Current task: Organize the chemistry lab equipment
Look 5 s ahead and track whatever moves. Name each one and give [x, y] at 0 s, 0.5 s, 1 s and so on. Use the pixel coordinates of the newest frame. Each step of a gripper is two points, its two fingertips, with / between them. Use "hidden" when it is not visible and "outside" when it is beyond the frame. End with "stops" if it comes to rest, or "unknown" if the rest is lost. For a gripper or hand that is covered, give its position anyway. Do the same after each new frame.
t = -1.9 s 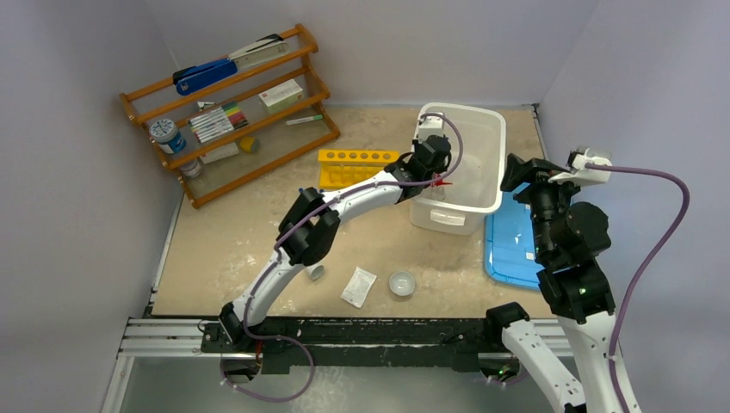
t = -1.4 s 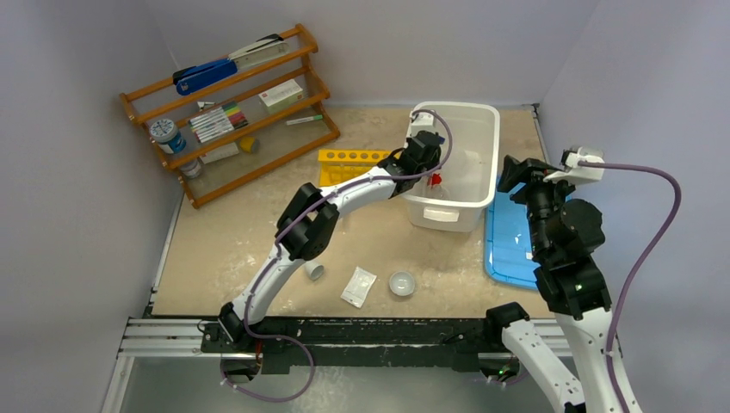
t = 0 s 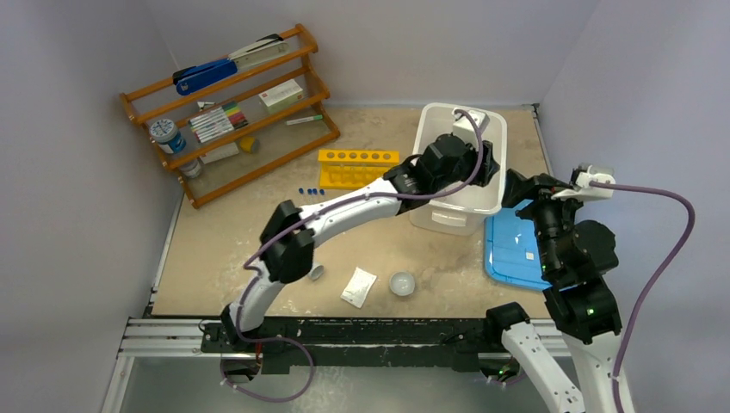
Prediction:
white sachet: [358, 286] [358, 286] [358, 286] hidden hidden [394, 240] [427, 222] [430, 220] [434, 206] [451, 172] [468, 204]
robot's left gripper: [481, 159]/[496, 165] [356, 195]/[371, 198] [349, 266]/[370, 276] [350, 278]/[371, 287] [362, 277]/[367, 280] [397, 234]/[402, 237] [417, 213]/[422, 216] [425, 213]/[431, 217] [413, 203]/[431, 216] [377, 215]/[403, 228] [379, 246]/[392, 253]
robot's right gripper: [511, 167]/[540, 171] [467, 188]/[497, 188] [452, 204]/[480, 203] [453, 205]/[481, 204] [454, 205]/[481, 203] [440, 200]/[456, 195] [429, 209]/[442, 199] [430, 208]/[436, 203] [435, 202]/[435, 202] [467, 149]/[467, 149] [477, 142]/[506, 144]

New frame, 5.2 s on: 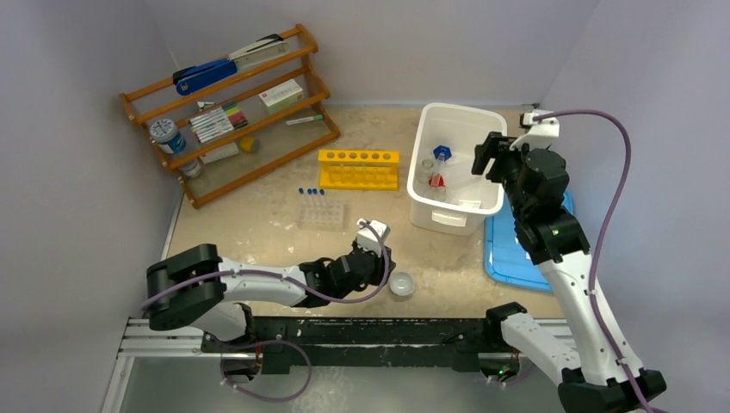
round evaporating dish: [401, 284] [403, 285] [405, 286] [409, 253] [414, 220] [418, 192] [419, 189] [435, 166] [467, 141] hidden hidden
robot's left gripper: [384, 258]/[395, 264] [392, 278]/[399, 282] [397, 276]/[399, 277] [394, 256]/[396, 257] [399, 193]/[401, 194] [405, 185]/[407, 186] [406, 185]/[407, 186] [383, 171]/[401, 175] [354, 180]/[379, 184] [346, 185]/[372, 189] [337, 195]/[364, 199]
robot's right gripper: [478, 147]/[508, 149] [473, 157]/[500, 159] [470, 158]/[498, 160] [458, 165]/[485, 162] [440, 181]/[452, 177] [426, 189]/[439, 184] [425, 185]/[425, 185] [436, 164]/[436, 164] [476, 141]/[476, 141] [473, 144]/[473, 144] [478, 149]/[478, 149]

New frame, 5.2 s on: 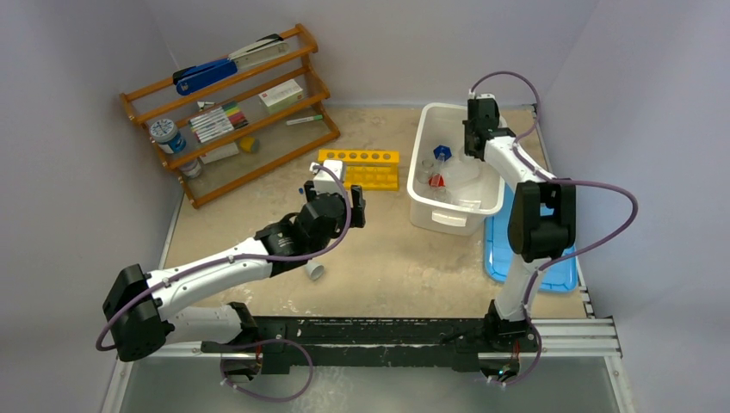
small crucible cup: [314, 270] [314, 270] [314, 270] [314, 270] hidden hidden hidden hidden hidden [375, 224] hidden
robot's left gripper: [335, 197]/[363, 201] [324, 211]/[352, 214] [307, 227]/[335, 230] [309, 247]/[324, 248] [309, 260]/[326, 262] [305, 262]/[321, 264] [303, 266]/[318, 268] [311, 263]/[314, 263] [344, 227]/[347, 227] [368, 224]/[370, 224] [371, 216]/[374, 215]
robot's right gripper: [478, 149]/[478, 149] [473, 152]/[477, 152] [472, 140]/[482, 140] [464, 128]/[478, 128] [462, 141]/[476, 141] [459, 145]/[473, 145] [458, 149]/[471, 148] [458, 150]/[471, 150] [432, 160]/[448, 157] [386, 211]/[401, 206] [377, 219]/[384, 217]

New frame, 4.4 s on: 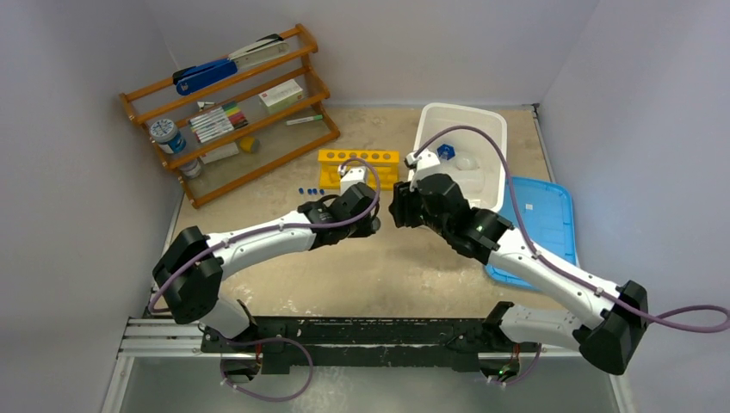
small crucible cup: [375, 224] hidden hidden hidden hidden hidden [464, 140] hidden hidden [455, 162] [452, 161]
robot's left gripper: [367, 225]/[370, 225] [371, 216]/[374, 216] [369, 216]/[371, 215] [366, 215]/[369, 215] [358, 215]/[372, 213] [337, 202]/[354, 200] [324, 213]/[341, 211] [323, 211]/[340, 209] [319, 209]/[337, 208] [324, 209]/[346, 207] [405, 238]/[425, 244]
robot's right gripper: [390, 207]/[405, 202] [377, 221]/[385, 219] [373, 212]/[385, 208] [374, 210]/[377, 209] [375, 208]/[377, 208] [378, 202]/[380, 202] [461, 132]/[463, 132] [466, 168]/[467, 168] [463, 164]/[465, 164] [471, 140]/[488, 142] [526, 129]/[546, 137]

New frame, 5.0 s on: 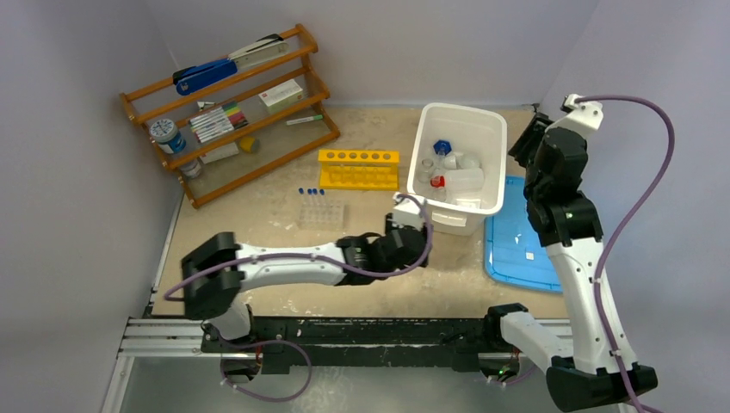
blue bin lid: [529, 234] [530, 234] [531, 234] [533, 239] [538, 246] [545, 250] [545, 236] [539, 210] [507, 163] [471, 155] [459, 159]
robot's left gripper: [410, 239]/[430, 245] [471, 252]/[487, 258] [478, 252]/[491, 259] [482, 251]/[483, 252] [483, 253]/[484, 254] [491, 248]/[492, 249] [495, 238]/[497, 239] [483, 209]/[484, 210] [450, 171]/[452, 171] [415, 172]/[416, 172] [401, 178]/[406, 178]
robot's right gripper: [526, 132]/[546, 140] [562, 150]/[583, 161] [566, 158]/[588, 169] [567, 163]/[590, 173] [567, 164]/[589, 174] [567, 167]/[589, 178] [570, 169]/[592, 179] [570, 169]/[592, 179] [566, 169]/[588, 179] [519, 166]/[553, 177] [497, 167]/[531, 178]

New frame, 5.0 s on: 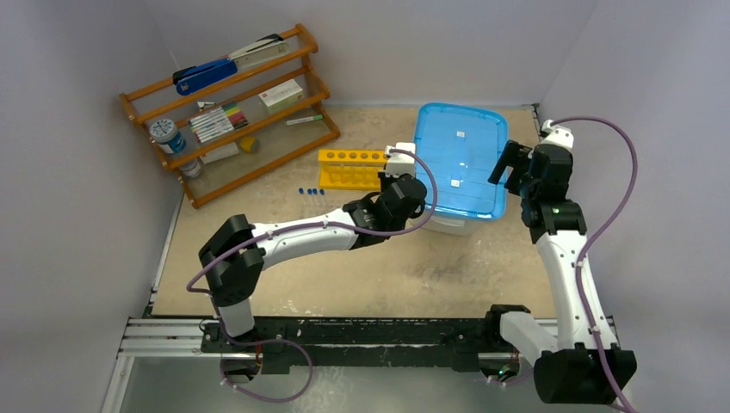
blue bin lid: [459, 160] [459, 160] [460, 159] [461, 159] [457, 154] [444, 140] [442, 140] [444, 141] [441, 138] [435, 133] [469, 97]
robot's left gripper: [401, 177]/[406, 178] [395, 178]/[408, 179] [397, 174]/[410, 175] [397, 174]/[410, 174] [394, 172]/[406, 172] [395, 176]/[405, 176] [399, 177]/[401, 177] [399, 176]/[400, 176] [403, 178]/[405, 179] [403, 180]/[407, 181] [366, 169]/[374, 170]
robot's right gripper: [497, 168]/[530, 178] [482, 188]/[507, 194] [481, 185]/[506, 191] [477, 192]/[501, 199] [474, 186]/[496, 191] [462, 184]/[481, 184] [458, 183]/[477, 184] [463, 171]/[485, 172] [468, 161]/[481, 163] [475, 159]/[478, 160] [508, 130]/[513, 130]

